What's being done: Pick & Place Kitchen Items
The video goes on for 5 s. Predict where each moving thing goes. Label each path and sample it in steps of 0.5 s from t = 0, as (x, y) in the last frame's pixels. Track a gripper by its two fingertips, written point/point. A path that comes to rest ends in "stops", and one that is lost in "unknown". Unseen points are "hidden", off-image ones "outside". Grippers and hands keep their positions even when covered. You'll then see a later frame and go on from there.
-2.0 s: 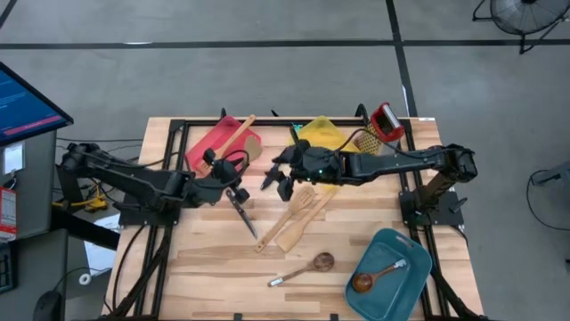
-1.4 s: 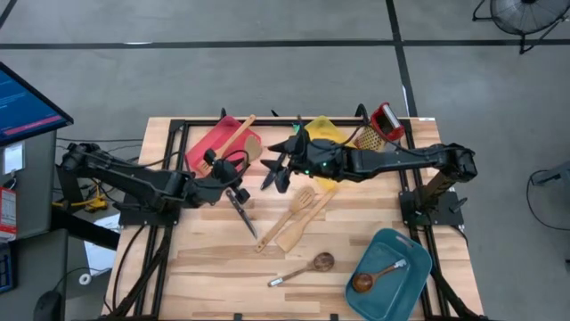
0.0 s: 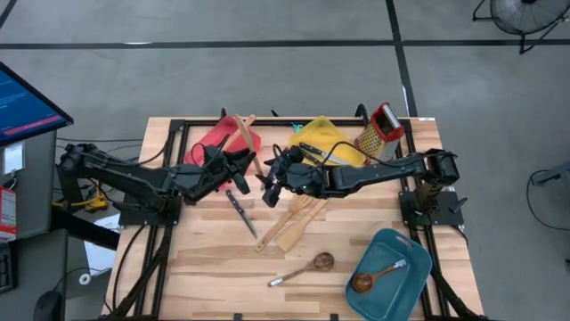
light wooden fork: (249, 145) (250, 146) (271, 131) hidden hidden (415, 267) (425, 271) (435, 275) (425, 277) (415, 281) (412, 284)
robot's left gripper: (253, 150)/(255, 152) (254, 151)/(256, 153) (255, 156)/(258, 159) (259, 164)/(264, 172) stops
robot's right gripper: (256, 174)/(265, 162) (260, 168)/(261, 166) (281, 156)/(283, 154) (346, 187)/(346, 185) (381, 225)/(381, 223) (405, 254)/(405, 252) (446, 276)/(446, 273) (463, 280)/(463, 278) (446, 280)/(447, 278) (437, 289)/(437, 287) (432, 293)/(433, 291)

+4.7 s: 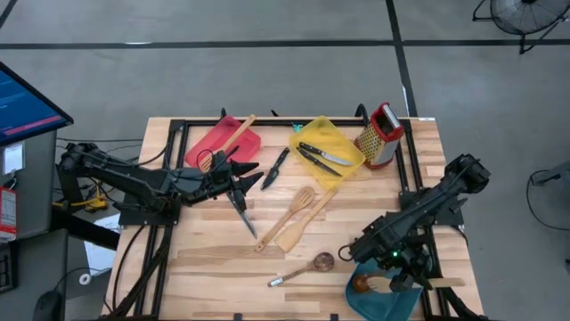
light wooden fork: (413, 284) (412, 285) (410, 286) (410, 286) (410, 285) (410, 285) (394, 276) (378, 266) stops
dark wooden ladle: (377, 276) (377, 276) (377, 276) (377, 276) (377, 276) (377, 276) (374, 283) (372, 291) stops
robot's left gripper: (259, 165)/(263, 172) (259, 165)/(263, 173) (259, 165)/(263, 173) (259, 166)/(263, 173) (259, 166)/(263, 173) (259, 166)/(263, 173) (259, 166)/(263, 173) (261, 168)/(264, 177) (261, 169)/(265, 178) (262, 179)/(265, 189) (256, 178)/(259, 189)
robot's right gripper: (434, 290)/(435, 288) (431, 294)/(432, 292) (429, 292)/(430, 289) (428, 291)/(429, 287) (428, 291)/(429, 287) (429, 291)/(430, 287) (427, 296)/(431, 282) (418, 293)/(424, 279) (373, 258)/(376, 244) (307, 217)/(308, 202) (309, 252)/(308, 238)

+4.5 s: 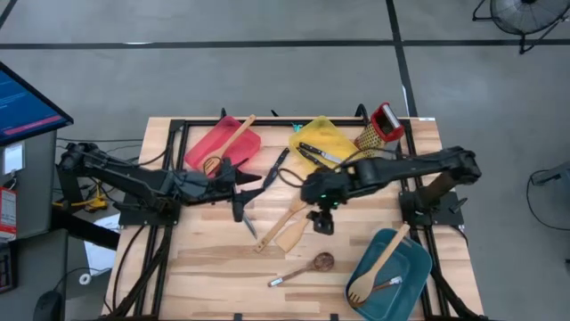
dark wooden spoon: (304, 269) (304, 269) (304, 269) (303, 269) (302, 263) (299, 253) (295, 250) (284, 248) (283, 247) (289, 251) (295, 232)
robot's left gripper: (262, 179)/(265, 189) (256, 178)/(259, 189) (236, 163)/(239, 175) (204, 155)/(204, 161) (217, 173)/(217, 173) (222, 180)/(222, 180) (215, 192)/(215, 192) (219, 205)/(219, 205) (221, 197)/(221, 198) stops
robot's right gripper: (307, 217)/(308, 202) (309, 252)/(308, 238) (304, 267)/(301, 252) (309, 271)/(306, 257) (306, 258)/(306, 254) (303, 251)/(303, 249) (300, 251)/(299, 249) (290, 248)/(289, 246) (275, 239)/(274, 236) (288, 256)/(287, 253) (291, 251)/(291, 248)

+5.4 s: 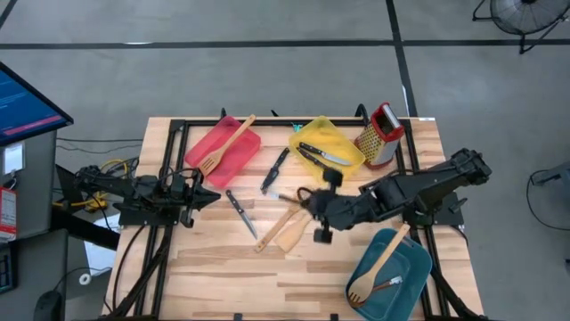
dark wooden spoon: (301, 202) (298, 173) (293, 164) (285, 237) (334, 251) (351, 259) (367, 267) (379, 271) (383, 273) stops
robot's right gripper: (302, 204)/(302, 202) (315, 152)/(316, 150) (290, 160)/(291, 158) (284, 238)/(283, 235) (341, 252)/(341, 250) (358, 266)/(358, 263) (375, 268)/(374, 266) (383, 271)/(383, 269) (386, 275)/(386, 273) stops

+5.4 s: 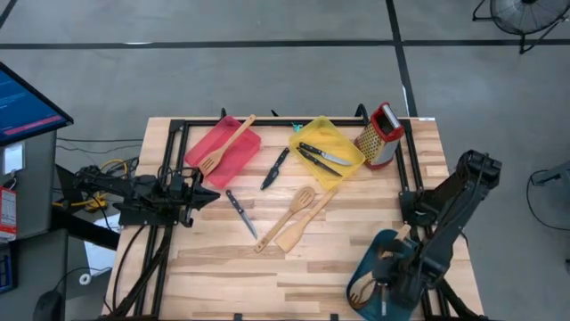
flat wooden spatula: (305, 222) (305, 222) (305, 222) (304, 221) (303, 218) (303, 218) (303, 218) (303, 218) (302, 217) (302, 217) (291, 220)
robot's right gripper: (382, 279)/(381, 274) (338, 269)/(337, 263) (312, 227)/(310, 214) (314, 235)/(308, 221) (311, 234)/(306, 219) (300, 221)/(294, 207) (306, 224)/(299, 210) (305, 225)/(300, 213) (305, 223)/(303, 218) (304, 225)/(302, 220) (290, 229)/(289, 223)

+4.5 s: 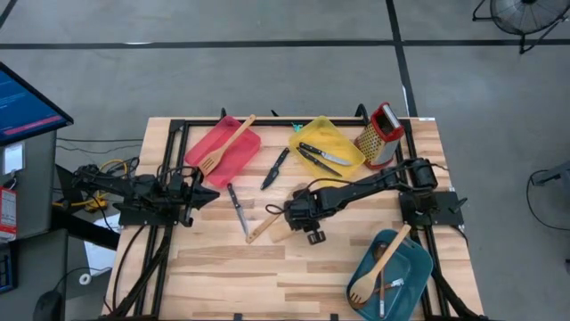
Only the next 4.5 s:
flat wooden spatula: (302, 217) (291, 220) (278, 217) (284, 220) (290, 222) (278, 181) (266, 130) (263, 119) (263, 138) (256, 159)
robot's left gripper: (220, 195)/(219, 195) (219, 194)/(219, 195) (218, 188)/(218, 189) (218, 187)/(218, 188) (217, 187)/(217, 188) (217, 187)/(217, 188) (217, 187)/(217, 188) (217, 187)/(217, 187) (218, 180)/(217, 187) (242, 175)/(243, 194)
robot's right gripper: (304, 225)/(302, 220) (290, 229)/(289, 223) (270, 223)/(268, 217) (277, 210)/(274, 201) (289, 220)/(286, 210) (276, 192)/(276, 182) (269, 128)/(273, 122) (269, 119)/(274, 113) (264, 141)/(269, 134) (258, 165)/(262, 157)

